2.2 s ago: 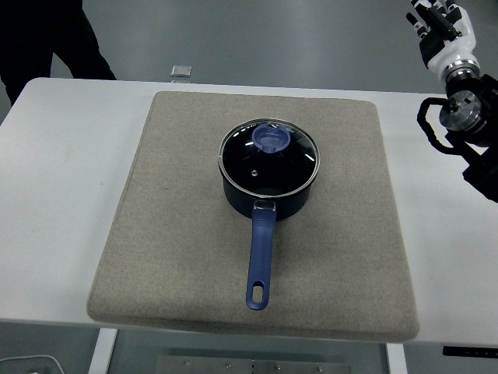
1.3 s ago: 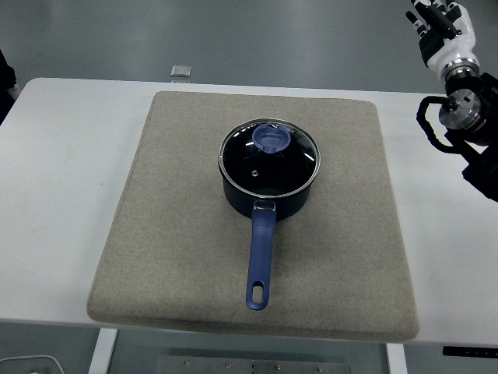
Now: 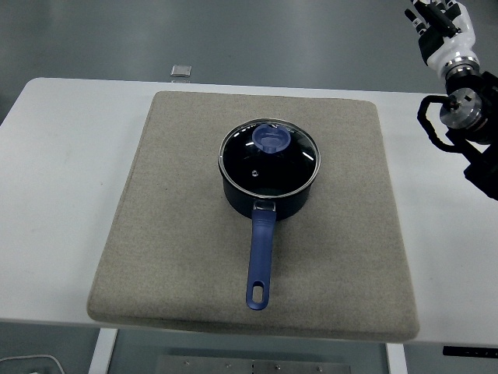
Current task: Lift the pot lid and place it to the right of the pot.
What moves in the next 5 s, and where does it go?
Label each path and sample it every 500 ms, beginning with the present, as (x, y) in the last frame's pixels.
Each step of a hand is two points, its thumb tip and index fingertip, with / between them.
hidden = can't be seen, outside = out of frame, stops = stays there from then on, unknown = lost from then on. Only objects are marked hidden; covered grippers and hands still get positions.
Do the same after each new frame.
white and black robot hand: (416, 3)/(431, 0) outside outside outside outside (268, 70)/(195, 30) (272, 104)/(210, 72) (276, 130)/(219, 104) (281, 144)/(225, 124) (286, 149)/(228, 132) (286, 154)/(229, 137)

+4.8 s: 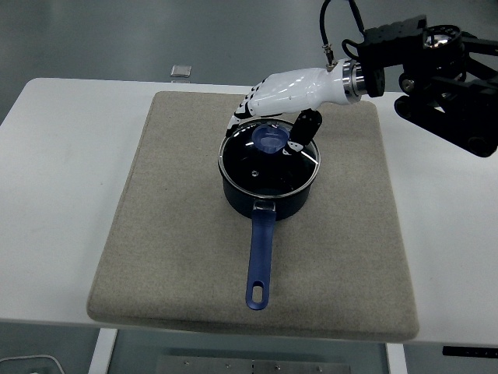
glass pot lid with blue knob: (269, 157) (269, 157) (269, 157) (269, 157) (268, 158) (270, 159) (268, 159) (268, 147) (269, 113) (303, 74) (345, 60)
white and black robot hand: (285, 152)/(227, 136) (287, 157)/(232, 138) (293, 157)/(236, 141) (292, 158)/(239, 142) (290, 158)/(244, 144) (289, 156)/(248, 145) (285, 155)/(245, 145) (283, 143)/(244, 135) (278, 112)/(248, 103) (311, 74)/(284, 60) (351, 60)/(327, 45)

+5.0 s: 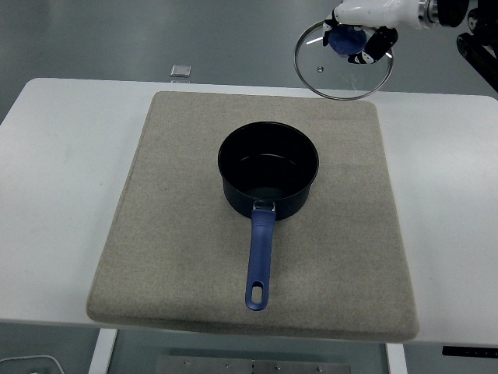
glass pot lid with blue knob: (344, 59) (371, 71) (387, 97) (383, 119) (375, 128) (364, 133) (354, 135) (352, 141) (350, 143) stops
white and black robot hand: (349, 60)/(325, 44) (376, 72)/(353, 57) (391, 97)/(370, 83) (388, 119)/(367, 105) (380, 129)/(359, 115) (369, 134)/(349, 120) (358, 136)/(338, 122) (358, 142)/(338, 128) (355, 143)/(336, 129) (355, 146)/(331, 124) (357, 141)/(326, 105)

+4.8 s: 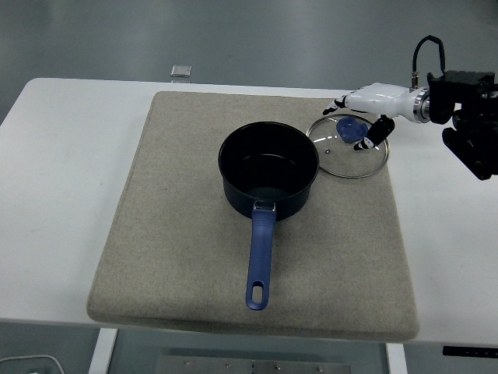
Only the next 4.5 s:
white and black robot hand: (356, 148)/(324, 113) (360, 130)/(328, 92) (344, 69)/(327, 33) (335, 34)/(327, 0) outside (358, 1)/(373, 0) (353, 22)/(367, 0) (359, 28)/(374, 0) (372, 24)/(388, 0) (375, 26)/(391, 0)

